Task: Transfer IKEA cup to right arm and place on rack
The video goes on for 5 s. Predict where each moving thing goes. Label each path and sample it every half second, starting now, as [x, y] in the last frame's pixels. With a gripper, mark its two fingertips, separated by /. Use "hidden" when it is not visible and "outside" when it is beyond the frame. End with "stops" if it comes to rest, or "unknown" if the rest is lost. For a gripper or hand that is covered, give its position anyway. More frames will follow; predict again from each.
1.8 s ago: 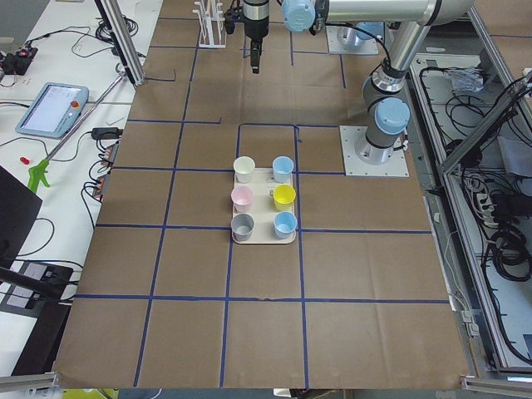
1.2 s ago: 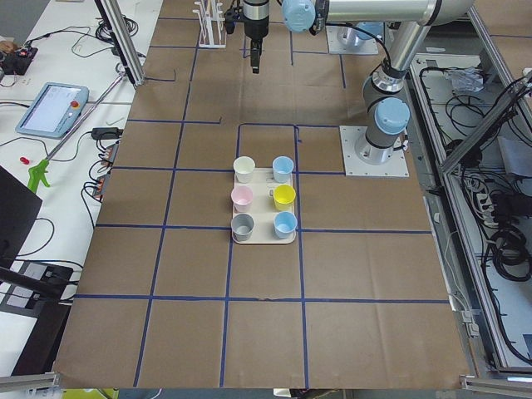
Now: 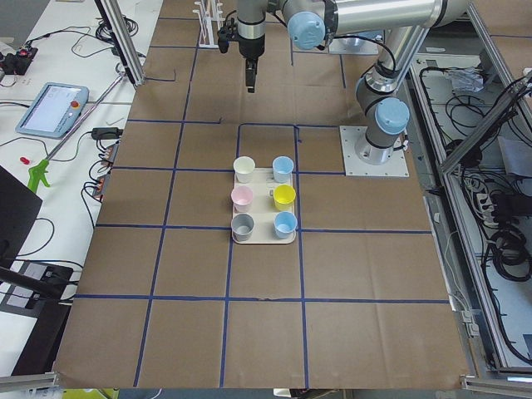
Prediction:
cream white cup: [244, 169] [244, 169] [244, 169] [244, 169] [244, 169] [244, 169] [244, 171] [243, 170] [224, 136] [210, 103] [207, 74]
robot's left gripper: [252, 99]/[254, 81] [249, 123]/[252, 103] [237, 147]/[240, 127] [240, 163]/[242, 144] [244, 165]/[246, 147] [244, 166]/[246, 149] [248, 170]/[249, 162] [245, 163]/[245, 163] [229, 138]/[229, 137] [210, 88]/[211, 88] [199, 41]/[199, 41]
robot's right gripper: outside outside outside outside outside outside/[234, 4] [233, 1]/[241, 15] outside/[240, 11] outside/[238, 14] stops

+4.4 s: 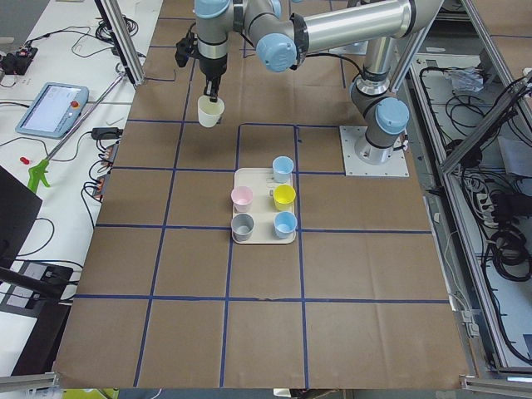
cream white cup: [210, 111] [208, 83] [206, 54] [204, 25] [212, 24] [220, 23] [226, 22] stops
robot's left gripper: [215, 103]/[215, 102] [202, 54]/[202, 54] [195, 23]/[196, 22] [213, 22]/[214, 21] [232, 22]/[232, 22] [236, 20]/[236, 20] [237, 20]/[237, 19] [239, 19]/[239, 19] [239, 19]/[239, 19] [238, 19]/[238, 18] [230, 24]/[242, 14]
robot's right gripper: outside/[239, 16] outside/[239, 16] outside/[239, 16] outside/[240, 17] outside/[240, 18] [228, 3]/[239, 23] [221, 7]/[232, 26] [218, 12]/[229, 31] stops

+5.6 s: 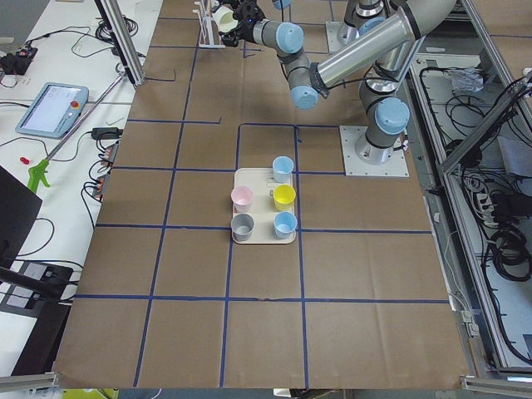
cream white cup: [224, 18] hidden hidden hidden hidden [191, 2] [193, 4] [195, 6] [195, 12] [195, 17] [197, 19]
robot's left gripper: [221, 34]/[237, 17] [209, 45]/[220, 24] [211, 60]/[214, 39] [240, 68]/[240, 51] [248, 67]/[248, 51] [253, 79]/[253, 62] [270, 115]/[270, 96] [281, 137]/[280, 117] [283, 157]/[283, 137] [282, 168]/[282, 149] [285, 170]/[285, 151]
robot's right gripper: [214, 14]/[222, 27] outside/[207, 12] outside outside outside outside outside [186, 3]/outside [186, 2]/outside outside outside

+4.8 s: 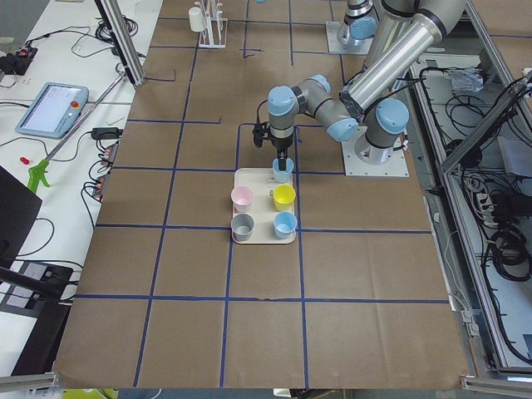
light blue cup: [283, 169] [283, 169] [278, 169] [269, 169] [236, 129] [203, 89] [198, 68] [197, 48] [198, 32] [209, 28] [221, 24]
robot's left gripper: [283, 170]/[283, 151] [286, 169]/[286, 153] [284, 165]/[284, 161] [268, 159]/[268, 158] [239, 133]/[239, 132] [206, 80]/[206, 79] [193, 30]/[194, 30] [201, 24]/[202, 24] [217, 29]/[217, 28] [231, 22]/[232, 21] [237, 21]/[237, 21]
robot's right gripper: outside outside outside outside outside outside outside outside outside outside/[224, 5] outside/[228, 15]

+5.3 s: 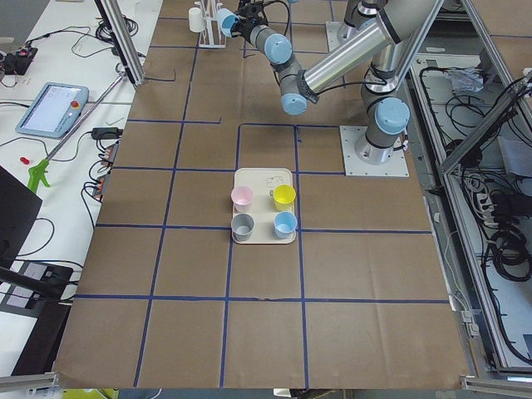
light blue cup: [227, 22] [227, 22] [227, 22] [227, 22] [227, 22] [227, 23] [228, 23] [224, 19] [218, 13] [213, 7] hidden
robot's left gripper: [237, 20]/[238, 20] [237, 20]/[237, 20] [237, 20]/[237, 20] [237, 20]/[237, 20] [237, 21]/[237, 20] [236, 21]/[237, 21] [236, 21]/[237, 20] [232, 21]/[240, 18] [224, 28]/[244, 17] [212, 43]/[230, 30] [195, 64]/[208, 47]
robot's right gripper: outside/[231, 19] outside/[235, 17] [224, 0]/[236, 19] [223, 5]/[236, 24] [219, 11]/[233, 29] [219, 13]/[232, 31] [220, 17]/[230, 30] [220, 17]/[230, 30] [218, 15]/[228, 28] outside/[216, 13] outside

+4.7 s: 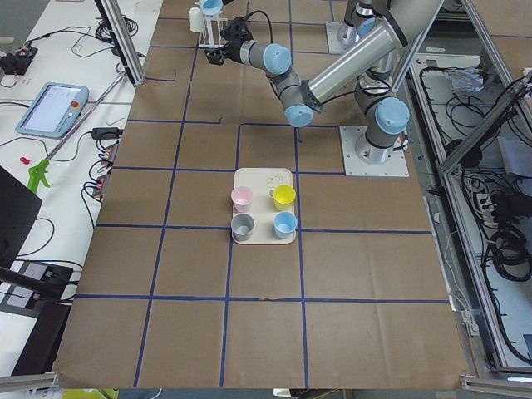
light blue cup: [211, 5] hidden hidden hidden hidden hidden hidden hidden hidden [199, 3] [200, 4]
robot's left gripper: [207, 50]/[224, 36] [191, 67]/[202, 50] [201, 76]/[208, 60] [239, 73]/[241, 56] [251, 70]/[249, 53] stops
robot's right gripper: outside/[212, 7] outside outside outside outside outside outside outside outside outside outside

